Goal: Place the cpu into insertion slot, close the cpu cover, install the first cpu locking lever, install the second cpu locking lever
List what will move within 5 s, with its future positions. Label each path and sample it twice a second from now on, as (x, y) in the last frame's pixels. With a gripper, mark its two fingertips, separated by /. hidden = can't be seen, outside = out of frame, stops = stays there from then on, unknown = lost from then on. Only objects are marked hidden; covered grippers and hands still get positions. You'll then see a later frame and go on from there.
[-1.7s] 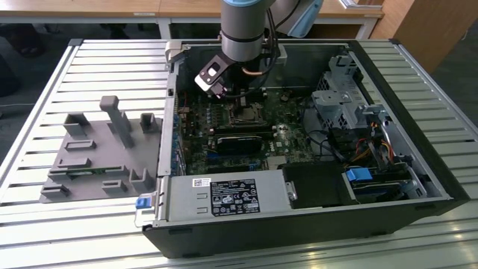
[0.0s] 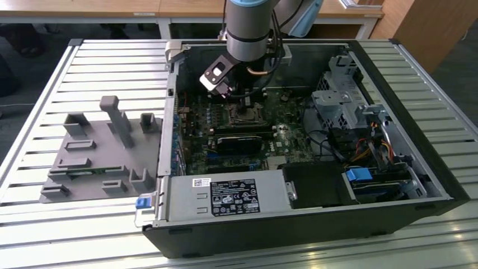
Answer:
gripper: (242, 113)/(242, 113) (242, 112)/(242, 112) (243, 109)/(243, 109) (243, 106)/(243, 106) (243, 103)/(243, 102) (244, 98)/(244, 98) stops

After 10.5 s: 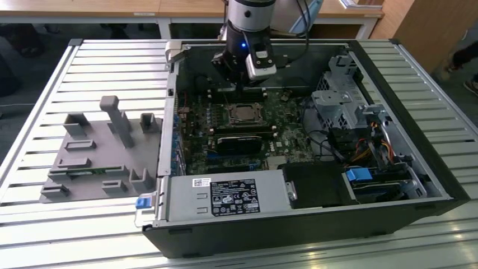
gripper: (239, 97)/(239, 97) (241, 97)/(241, 97) (241, 96)/(241, 96) (241, 96)/(241, 96) (241, 96)/(240, 96) (237, 97)/(237, 97) (232, 97)/(231, 97) (226, 96)/(226, 96) (222, 96)/(222, 96) (219, 95)/(219, 95) (218, 93)/(217, 93)

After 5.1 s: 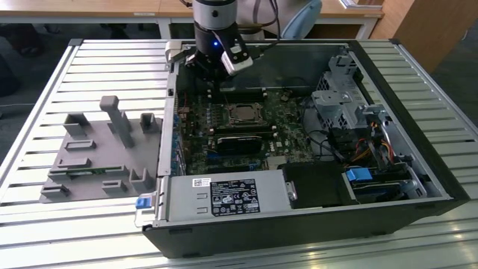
metal cpu locking lever: (226, 98) (226, 98) (226, 98) (228, 98) (232, 98) (235, 97) stops
gripper: (217, 93)/(217, 93) (216, 92)/(216, 92) (216, 91)/(216, 91) (218, 90)/(218, 90) (224, 90)/(223, 90) (230, 90)/(230, 90) (236, 90)/(236, 90) (239, 89)/(239, 89) stops

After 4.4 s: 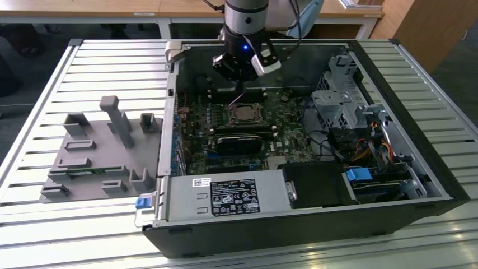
gripper: (240, 91)/(239, 91) (240, 90)/(240, 90) (240, 91)/(240, 91) (241, 92)/(241, 92) (242, 93)/(242, 93) (244, 93)/(244, 93) (246, 94)/(245, 94) (247, 96)/(246, 96) (248, 97)/(248, 97) stops

